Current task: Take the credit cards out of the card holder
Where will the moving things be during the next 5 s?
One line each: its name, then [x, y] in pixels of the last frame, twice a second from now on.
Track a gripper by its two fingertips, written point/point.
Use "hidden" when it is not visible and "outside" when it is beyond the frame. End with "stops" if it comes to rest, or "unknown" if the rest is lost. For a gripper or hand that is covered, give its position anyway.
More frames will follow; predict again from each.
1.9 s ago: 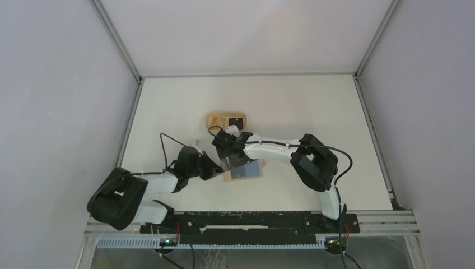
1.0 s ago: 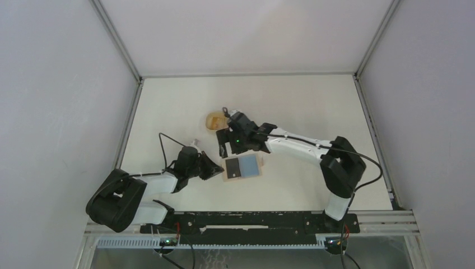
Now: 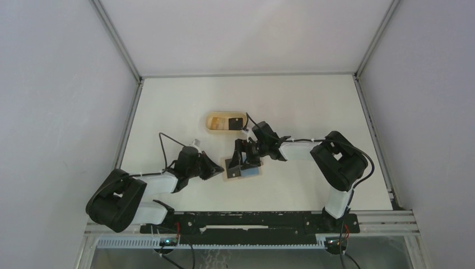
black credit card: [233, 169] [233, 168] [232, 168] [233, 168] [236, 165] [238, 150] [239, 127] [238, 109] [232, 119] [237, 122] [235, 124]
robot's right gripper: [229, 167]/[241, 168] [228, 166]/[241, 167] [226, 164]/[237, 166] [223, 165]/[234, 169] [225, 162]/[236, 166] [240, 162]/[246, 164] [260, 158]/[260, 158] [237, 111]/[237, 111] [233, 123]/[233, 123] [239, 124]/[240, 125] [239, 108]/[251, 111]

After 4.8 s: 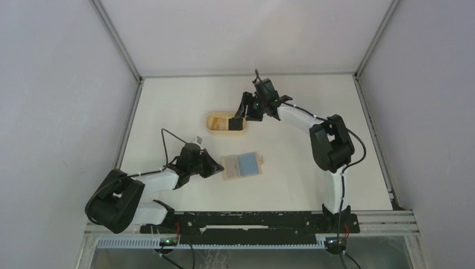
beige card holder with blue sleeves: [241, 166] [235, 158] [242, 160] [246, 159] [248, 159] [240, 158] [223, 156] [225, 160] [236, 164] [244, 166] [247, 163]
robot's left gripper: [223, 168]/[223, 168] [218, 149]/[218, 149] [229, 151]/[229, 151] [236, 150]/[236, 150] [242, 159]/[242, 159] [217, 142]/[217, 142] [225, 153]/[225, 153] [216, 146]/[216, 146] [223, 166]/[223, 166] [225, 166]/[225, 166] [229, 163]/[229, 163]
robot's right gripper: [237, 116]/[247, 118] [247, 123]/[259, 124] [255, 127]/[267, 129] [265, 120]/[278, 124] [271, 121]/[284, 126] [255, 138]/[266, 139] [263, 147]/[275, 148] [262, 143]/[274, 144] [232, 145]/[241, 144] [228, 153]/[238, 155] [231, 164]/[242, 166]

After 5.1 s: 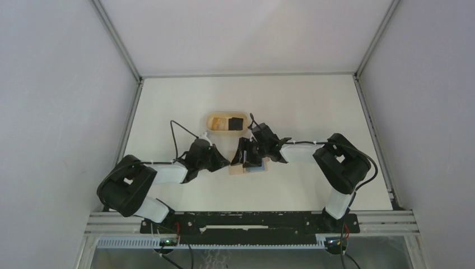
robot's right gripper: [232, 164]/[243, 166] [236, 157]/[247, 159] [235, 158]/[246, 160] [234, 159]/[244, 161] [235, 157]/[245, 161] [241, 161]/[243, 161] [243, 161]/[243, 161] [245, 160]/[245, 160] [245, 158]/[247, 159] stops

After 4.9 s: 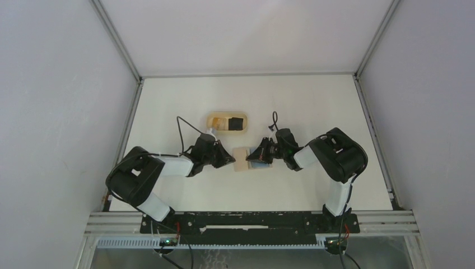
beige card holder with blue sleeves: [253, 158] [255, 160] [251, 161] [243, 166] [240, 168] stops
orange credit card: [249, 159] [252, 160] [249, 149] [228, 116] [219, 117] [215, 117] [216, 119] [217, 123] stops
robot's left gripper: [234, 160]/[234, 160] [235, 161]/[235, 161] [231, 163]/[231, 163] [223, 168]/[223, 168] [219, 171]/[219, 171] [215, 171]/[220, 169] [209, 173]/[216, 170] [209, 173]/[216, 170] [209, 173]/[216, 170] [205, 170]/[213, 166] [208, 169]/[215, 165]
robot's right gripper: [248, 157]/[248, 157] [256, 157]/[256, 157] [257, 147]/[257, 147] [234, 115]/[234, 115] [218, 112]/[218, 112] [220, 114]/[220, 114] [221, 117]/[221, 117] [220, 124]/[223, 125] [218, 114]/[225, 118] [235, 125]/[245, 124] [255, 149]/[265, 148]

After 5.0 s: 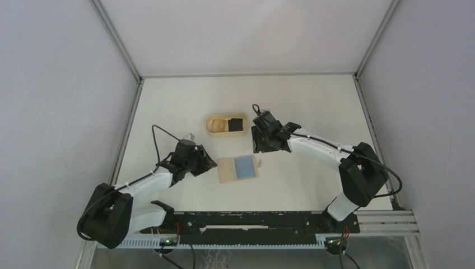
beige card holder with blue sleeves: [239, 169] [239, 169] [239, 169] [239, 169] [240, 168] [240, 167] [240, 166] [240, 166] [246, 166] [252, 166] [258, 166]
robot's left gripper: [208, 168]/[215, 165] [216, 168]/[223, 164] [216, 170]/[223, 166] [216, 170]/[223, 167] [216, 170]/[224, 167] [230, 159]/[237, 156] [229, 157]/[237, 153] [214, 170]/[222, 165] [228, 166]/[234, 161] [243, 161]/[248, 157] [249, 164]/[252, 158]
robot's right gripper: [255, 150]/[265, 149] [259, 158]/[263, 158] [258, 159]/[260, 158] [260, 160]/[260, 160] [260, 160]/[260, 160] [259, 162]/[259, 162] [258, 164]/[258, 164] [257, 164]/[257, 164] [254, 167]/[254, 167] [249, 167]/[249, 167] [260, 163]/[260, 163]

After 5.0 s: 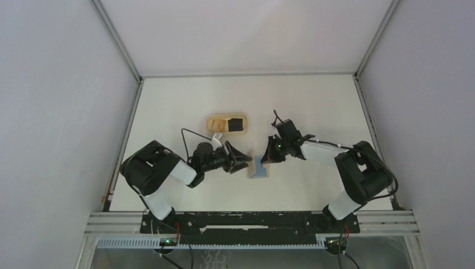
robot's left gripper: [248, 164]/[252, 158] [251, 161]/[254, 155] [259, 155]/[262, 149] [261, 162]/[264, 155] [260, 164]/[263, 157] [259, 164]/[263, 157] [257, 164]/[261, 157] [252, 163]/[256, 156] [251, 163]/[254, 156] stops

